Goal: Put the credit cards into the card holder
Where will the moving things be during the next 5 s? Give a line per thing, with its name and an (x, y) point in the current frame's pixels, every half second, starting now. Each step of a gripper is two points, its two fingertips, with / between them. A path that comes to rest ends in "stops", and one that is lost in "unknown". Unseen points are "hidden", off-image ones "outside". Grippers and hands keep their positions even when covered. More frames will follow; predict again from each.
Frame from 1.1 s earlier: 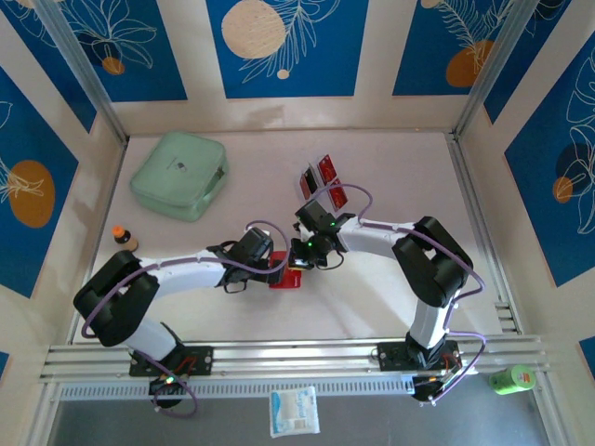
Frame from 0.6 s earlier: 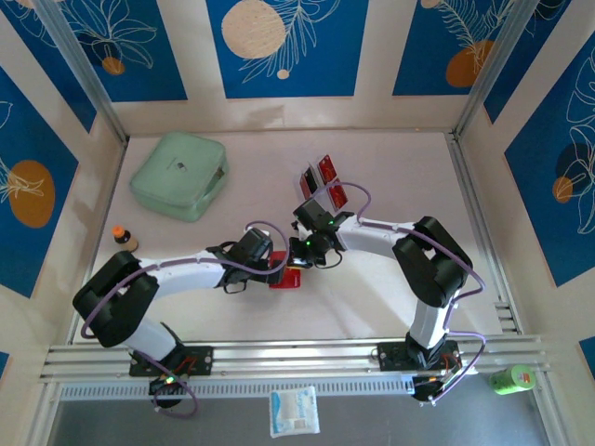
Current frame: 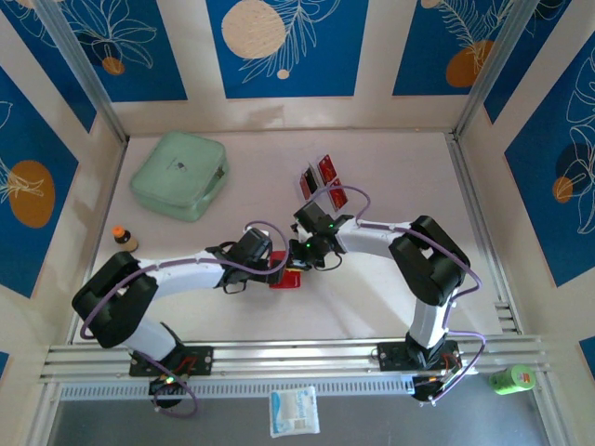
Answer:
robot's left gripper: (246, 264)/(276, 270) (247, 246)/(278, 250) (244, 257)/(274, 261) stops

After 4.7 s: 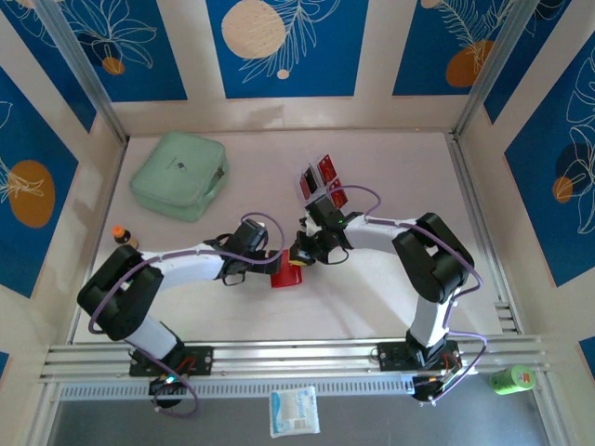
robot's left gripper: (243, 257)/(274, 261) (243, 257)/(274, 261) (243, 257)/(274, 261) (243, 257)/(274, 261) (243, 257)/(274, 261) (243, 257)/(273, 261) (243, 257)/(273, 261) (243, 257)/(273, 261) (245, 249)/(275, 253) (196, 211)/(230, 210) (159, 215)/(194, 212)
robot's right gripper: (292, 261)/(292, 261) (289, 263)/(290, 263) (287, 265)/(288, 265) (291, 261)/(291, 261) (289, 264)/(290, 264) (290, 265)/(290, 265) (289, 265)/(290, 265) (285, 263)/(291, 265) (296, 237)/(314, 246) (376, 201)/(401, 218) (410, 204)/(439, 219)

